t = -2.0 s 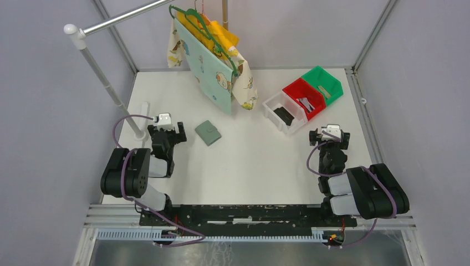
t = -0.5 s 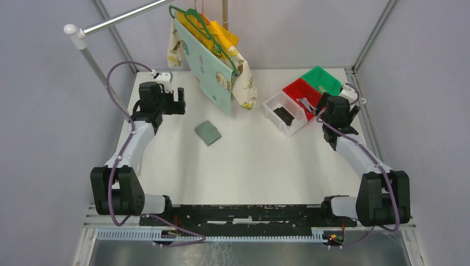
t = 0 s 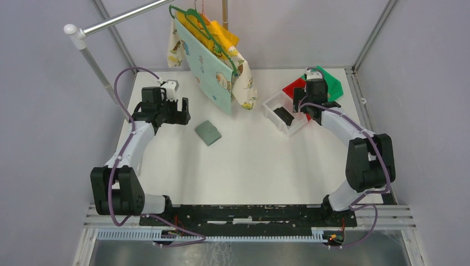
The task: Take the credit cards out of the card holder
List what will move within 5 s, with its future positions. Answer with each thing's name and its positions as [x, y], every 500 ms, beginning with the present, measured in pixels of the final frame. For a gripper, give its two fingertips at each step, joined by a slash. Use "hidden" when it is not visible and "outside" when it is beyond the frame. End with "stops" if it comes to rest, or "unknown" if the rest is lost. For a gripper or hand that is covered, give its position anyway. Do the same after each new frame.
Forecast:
sage green card holder: [208, 133] [208, 133] [208, 133] [208, 133] [208, 133] [208, 133] [208, 133] [208, 133] [208, 133] [208, 133] [213, 142]
clear white bin: [284, 113] [284, 113] [278, 114] [272, 118] [266, 122] [256, 123] [252, 123] stops
red bin: [304, 99] [304, 99] [302, 106] [300, 115] [295, 121] [285, 123] [281, 123] stops
green bin: [323, 85] [323, 85] [326, 99] [327, 112] [323, 119] [314, 123] [310, 124] stops
robot's left gripper: [171, 114]/[190, 116] [173, 115]/[191, 118] [174, 117]/[192, 120] [174, 115]/[192, 120] [177, 116]/[194, 121] [178, 118]/[195, 123] [178, 119]/[195, 124] [165, 119]/[183, 121] [169, 123]/[185, 126] [170, 123]/[186, 126] [175, 125]/[189, 128]
robot's right gripper: [298, 106]/[316, 106] [294, 103]/[308, 102] [291, 109]/[298, 108] [289, 121]/[294, 121] [282, 127]/[287, 126] [265, 129]/[274, 129] [255, 125]/[273, 124] [203, 135]/[221, 124] [206, 138]/[221, 128] [202, 139]/[217, 129] [215, 150]/[225, 142]

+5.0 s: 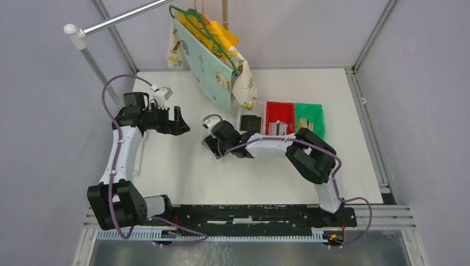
sage green card holder: [213, 143] [203, 122] [199, 124] [197, 127] [199, 133] [200, 137] stops
robot's left gripper: [174, 125]/[189, 128] [185, 132]/[197, 131] [191, 126]/[198, 125] [192, 124]/[194, 124] [193, 128]/[195, 130] [195, 131]/[196, 133] [193, 123]/[196, 133] [195, 122]/[197, 133] [189, 116]/[197, 128] [205, 130]/[205, 135] [204, 127]/[204, 133]
robot's right gripper: [215, 150]/[224, 141] [205, 131]/[216, 123] [196, 135]/[208, 126] [197, 132]/[212, 119] [202, 136]/[211, 123] [205, 146]/[208, 137] [208, 144]/[208, 142] [208, 143]/[208, 141] [207, 144]/[207, 141] [207, 142]/[207, 138] [211, 142]/[211, 138]

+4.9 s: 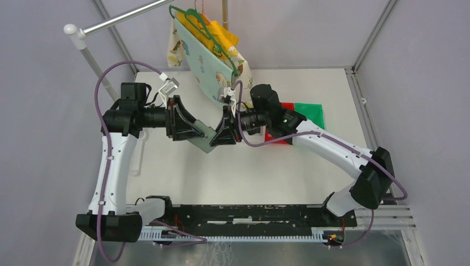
sage green card holder: [203, 136] [204, 136] [203, 134] [201, 130] [200, 129] [200, 129] [200, 129] [200, 127] [201, 124] stops
robot's left gripper: [204, 127]/[205, 134] [204, 128]/[204, 131] [203, 126]/[204, 128] [199, 120]/[201, 121] [197, 118]/[199, 118] stops
robot's right gripper: [211, 142]/[211, 138] [212, 142]/[212, 138] [213, 140]/[214, 137] [218, 116]/[233, 102] [200, 129]/[214, 116] [204, 125]/[212, 118] [200, 128]/[210, 118] [204, 123]/[211, 117] [203, 124]/[206, 120] [205, 121]/[205, 121] [207, 114]/[207, 114]

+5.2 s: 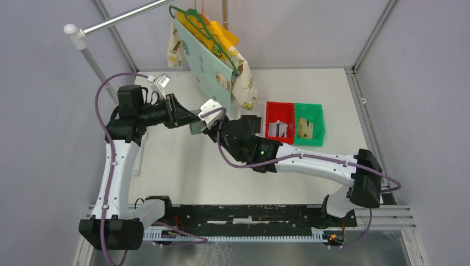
sage green card holder: [202, 122] [204, 128] [206, 135] [205, 134] [206, 135] [206, 137] [206, 138] [207, 140] [209, 144] [214, 148] [213, 151]
robot's left gripper: [198, 119]/[200, 118] [199, 126]/[201, 126] [198, 133]/[200, 134] [197, 131]/[199, 134] [198, 131]/[199, 134] [199, 132]/[200, 135] [199, 132]/[200, 135] [199, 134]/[200, 137] [200, 137]/[200, 140] [197, 138]/[201, 157] [195, 136]/[202, 153]
robot's right gripper: [207, 115]/[207, 115] [212, 109]/[212, 109] [215, 104]/[227, 96] [231, 125]/[239, 112] [220, 136]/[223, 120] [224, 134]/[227, 115] [214, 139]/[212, 120] [206, 132]/[203, 122] [204, 123]/[204, 121] [204, 124]/[204, 123] [197, 133]/[196, 131]

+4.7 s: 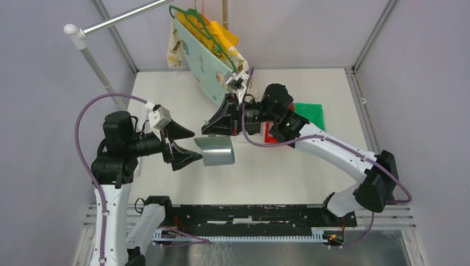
sage green card holder: [216, 150] [211, 152] [208, 144] [207, 138] [208, 140] [208, 142] [209, 142] [208, 140] stops
robot's left gripper: [195, 134]/[202, 154] [199, 143]/[200, 148] [200, 138]/[200, 138] [201, 135]/[201, 135] [199, 139]/[199, 139] [199, 138]/[199, 138] stops
robot's right gripper: [202, 130]/[201, 129] [195, 131]/[194, 130] [207, 130]/[206, 112] [229, 148]/[229, 128] [230, 150]/[231, 130] [228, 157]/[225, 135] [227, 164]/[221, 140] [228, 168]/[221, 146] [225, 168]/[220, 149] [221, 153]/[219, 146] [217, 150]/[217, 144]

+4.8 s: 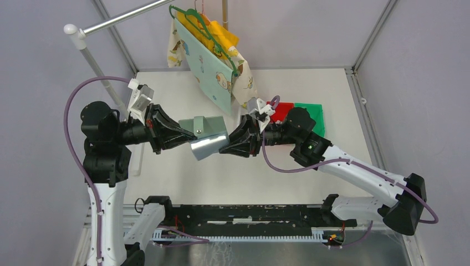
sage green card holder: [206, 137] [207, 140] [209, 140] [211, 136] [210, 133] [206, 127] [204, 123] [203, 121] [204, 120] stops
robot's left gripper: [198, 134]/[198, 134] [197, 136]/[197, 136] [198, 134]/[198, 138] [198, 132]/[199, 151] [198, 129]/[200, 137] [199, 126]/[199, 126] [198, 117]/[198, 117] [198, 117]/[198, 117] [198, 118]/[198, 118] [198, 115]/[198, 115] [198, 114]/[198, 114]
robot's right gripper: [219, 149]/[219, 144] [214, 150]/[213, 142] [211, 138]/[211, 138] [216, 126]/[216, 126] [210, 134]/[210, 133] [209, 142]/[208, 131] [221, 152]/[219, 142] [219, 142]/[219, 133] [219, 141]/[218, 129] [221, 144]/[220, 131] [222, 145]/[221, 132]

